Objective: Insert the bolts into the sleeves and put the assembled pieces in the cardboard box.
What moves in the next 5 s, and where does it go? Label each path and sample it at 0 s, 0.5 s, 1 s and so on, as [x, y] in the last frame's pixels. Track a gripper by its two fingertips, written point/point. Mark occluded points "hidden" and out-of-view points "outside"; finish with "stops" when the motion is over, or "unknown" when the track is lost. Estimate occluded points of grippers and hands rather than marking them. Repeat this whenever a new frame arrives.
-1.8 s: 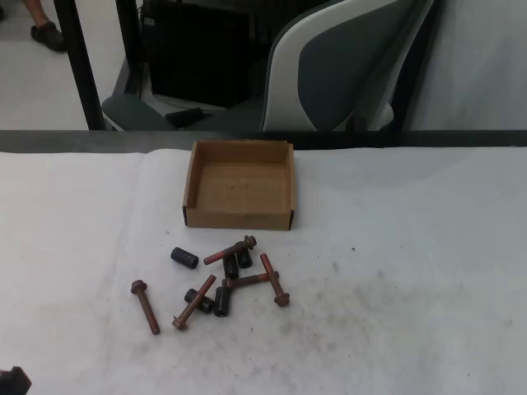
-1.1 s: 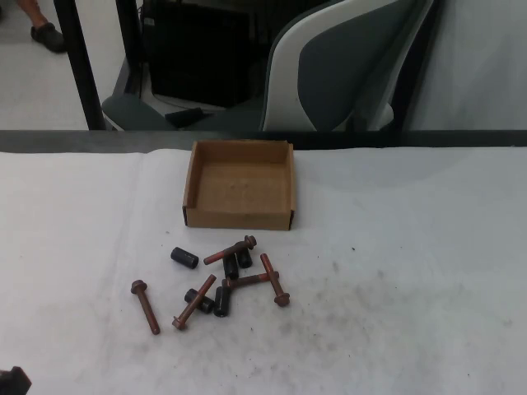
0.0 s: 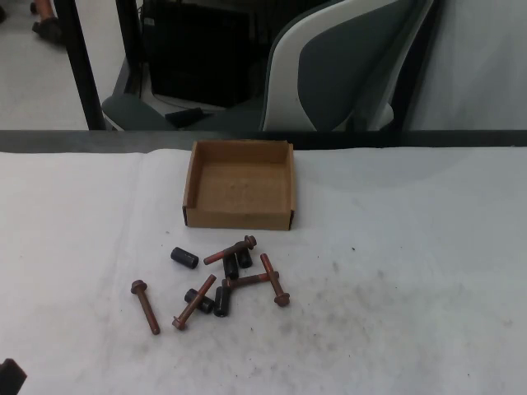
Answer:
left gripper: [19, 368]/[4, 368] [8, 355]/[0, 350] [29, 341]/[12, 297] [71, 275]/[33, 271] [130, 241]/[91, 277] [174, 241]/[147, 269] [207, 233]/[186, 247] [227, 206]/[207, 220] [229, 210]/[210, 226] [209, 223]/[193, 238] [196, 240]/[181, 255]
right gripper: outside outside outside outside [511, 296]/[515, 286] [475, 309]/[482, 294] [415, 330]/[428, 308] [406, 340]/[421, 318] [407, 342]/[418, 326] stops

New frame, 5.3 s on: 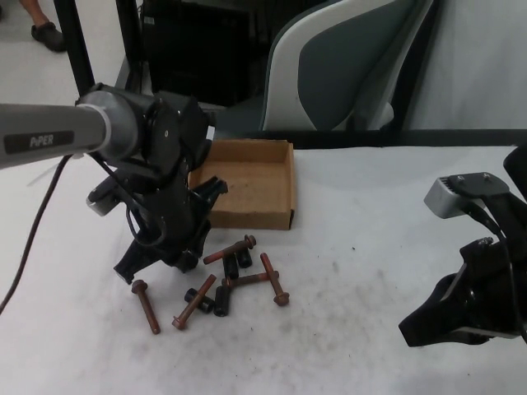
rusty bolt: [146, 306] [146, 306] [146, 306] [146, 306] [146, 306] [146, 306] [146, 306] [146, 306] [145, 308] [144, 310] [156, 285]
left gripper: [198, 254]/[184, 271] [194, 258]/[187, 269] [186, 256]/[176, 264] [166, 225]/[160, 235] outside outside outside outside outside outside outside
right gripper: [403, 336]/[413, 323] [403, 337]/[413, 324] [404, 337]/[413, 324] [400, 329]/[410, 317] [288, 311]/[306, 296] [189, 295]/[214, 279] [144, 287]/[174, 273] [136, 299]/[165, 285] [137, 304]/[158, 295] [137, 310]/[152, 305] [150, 287]/[161, 283]

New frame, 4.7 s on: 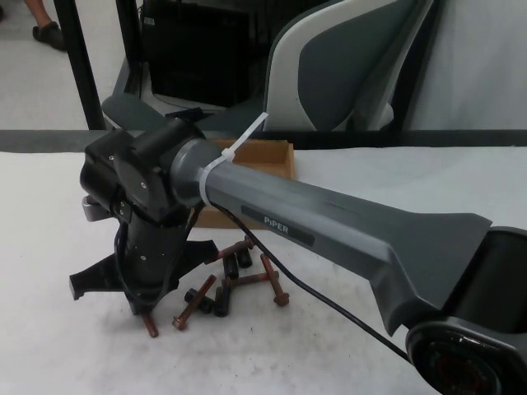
black sleeve: hidden hidden hidden [107, 328] [173, 298] [205, 302] [225, 337] [248, 359] [255, 353] stops
rusty bolt: [144, 310] [164, 268] [185, 227] [234, 216] [286, 239] [276, 247] [269, 259] [267, 268] [266, 279] stops
left gripper: outside outside outside [125, 349]/[116, 327] [189, 319]/[181, 298] [218, 324]/[212, 303] [237, 361]/[232, 339] [259, 386]/[254, 362] [267, 381]/[263, 356] [268, 380]/[263, 355] [269, 376]/[263, 352]
right gripper: [137, 312]/[149, 309] [158, 270]/[169, 266] [178, 228]/[190, 223] [225, 214]/[235, 205] [272, 231]/[280, 218] [262, 237]/[269, 225] [255, 249]/[262, 237] [253, 258]/[260, 245] [252, 269]/[259, 254] [252, 273]/[259, 258] [251, 274]/[258, 259]

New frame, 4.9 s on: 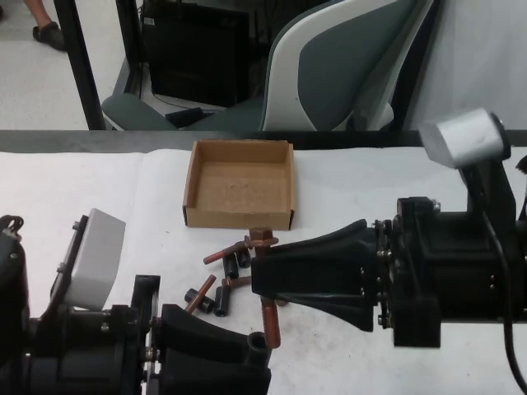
black sleeve: [258, 353] [258, 335] [258, 317] [257, 296] [256, 265] [253, 243] [243, 212] [228, 174] [224, 164] [220, 155] hidden
rusty bolt: [266, 286] [262, 271] [257, 256] [254, 242] [256, 232] [253, 221] [243, 205] [228, 188] [224, 176] [219, 164] [215, 175]
left gripper: [268, 380]/[263, 355] [269, 360]/[263, 336] [270, 340]/[263, 317] [270, 316]/[263, 294] [270, 282]/[261, 261] [268, 256]/[259, 238] [259, 225]/[250, 210] [245, 188]/[238, 176] [237, 175]/[226, 169] [228, 162]/[213, 161] [224, 176]/[209, 175]
right gripper: [252, 276]/[259, 262] [247, 264]/[255, 248] [243, 251]/[251, 234] [239, 239]/[248, 222] [241, 231]/[251, 215] [241, 213]/[260, 188] [282, 232]/[299, 210] [350, 278]/[356, 268] [350, 327]/[357, 317] [350, 376]/[357, 366] [341, 332]/[354, 323]

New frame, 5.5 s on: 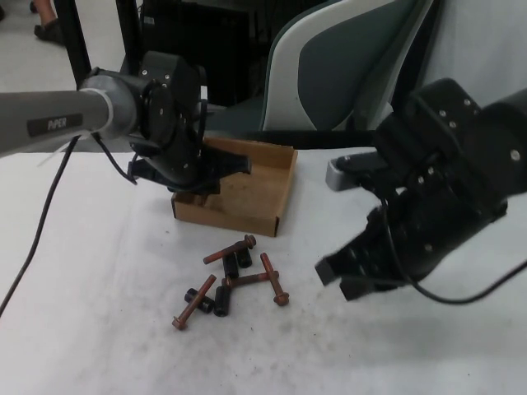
rusty bolt: [204, 184] [228, 196] [248, 205] [248, 205] [248, 205] [248, 205] hidden [248, 205] hidden hidden hidden
rusty bolt: [275, 281] [275, 281] [275, 281] [275, 281] [275, 281] [279, 281] [291, 284] [303, 306] [284, 281] [265, 257] [250, 241]
left gripper: [214, 188]/[199, 188] [221, 161]/[197, 164] [218, 149]/[187, 157] [168, 201]/[133, 214] [104, 261]/[63, 248] [86, 288]/[43, 273] [86, 287]/[43, 271] [87, 273]/[44, 257] [88, 257]/[45, 241] [89, 242]/[45, 225] [90, 228]/[46, 211]
right gripper: [346, 296]/[365, 287] [327, 268]/[347, 262] [306, 248]/[329, 243] [282, 264]/[305, 258] [271, 297]/[290, 291] [276, 297]/[291, 290] [292, 300]/[303, 292] [307, 318]/[316, 307] [292, 289]/[295, 278] [277, 259]/[274, 249] [263, 240]/[256, 230]

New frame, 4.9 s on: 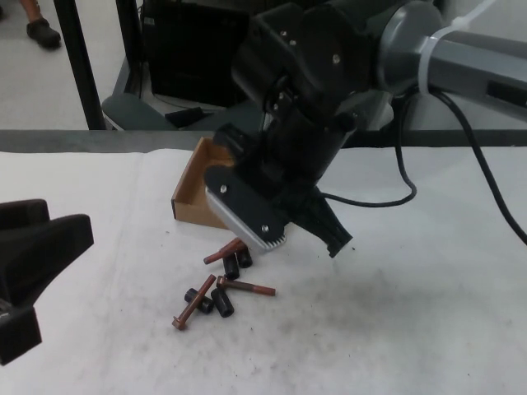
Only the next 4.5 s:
rusty bolt: [250, 237] [247, 258] [242, 298] [237, 343] [234, 369] stops
left gripper: [91, 230]/[46, 212] [90, 220]/[45, 203] [88, 234]/[49, 221] [87, 253]/[54, 245] [91, 302]/[72, 293] [98, 369]/[99, 346] [98, 364]/[98, 340] stops
right gripper: [264, 235]/[257, 225] [258, 260]/[251, 249] [253, 278]/[265, 270] [249, 295]/[285, 290] [241, 335]/[295, 337] [214, 345]/[264, 363] [210, 327]/[256, 350] [218, 337]/[262, 359] [219, 352]/[261, 372] [216, 365]/[258, 386]

